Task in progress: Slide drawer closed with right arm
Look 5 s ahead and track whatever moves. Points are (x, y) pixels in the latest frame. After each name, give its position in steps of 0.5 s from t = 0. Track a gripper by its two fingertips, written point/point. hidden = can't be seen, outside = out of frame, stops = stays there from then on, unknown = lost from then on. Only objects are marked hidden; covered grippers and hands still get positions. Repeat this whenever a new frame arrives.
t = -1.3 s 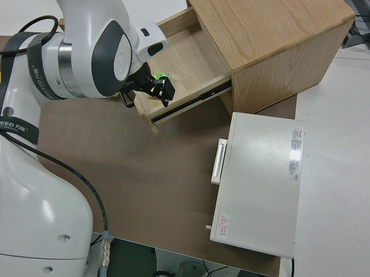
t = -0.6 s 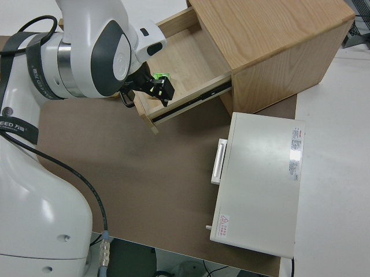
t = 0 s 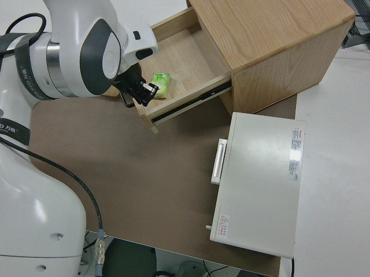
wooden drawer with black handle: (169, 72) (169, 72) (169, 72) (169, 72) (169, 72) (169, 72) (175, 69) (190, 62) (205, 55) (218, 49) (230, 43)
green tissue pack: (160, 85) (160, 85) (160, 85) (160, 85) (160, 85) (160, 85) (166, 82) (181, 75) (197, 67) hidden hidden
black robot gripper: (145, 106)/(143, 100) (124, 109)/(126, 104) (104, 112)/(108, 108) (96, 117)/(102, 114) (95, 120)/(101, 116) (106, 114)/(112, 111) (120, 107)/(125, 104) (138, 98)/(143, 94) (155, 88)/(161, 85) (171, 83)/(177, 79) (186, 80)/(192, 77)

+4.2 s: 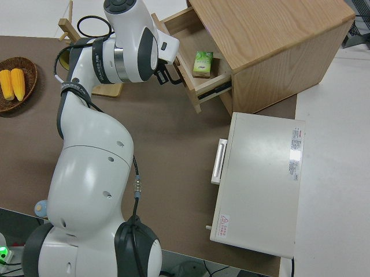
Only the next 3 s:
wooden drawer with black handle: (211, 52) (223, 47) (235, 41) (243, 38) stops
black robot gripper: (162, 84)/(168, 81) (177, 82)/(183, 78) (192, 79)/(198, 76) (199, 77)/(204, 73) (189, 77)/(192, 72) (180, 83)/(182, 77) (173, 88)/(172, 81)

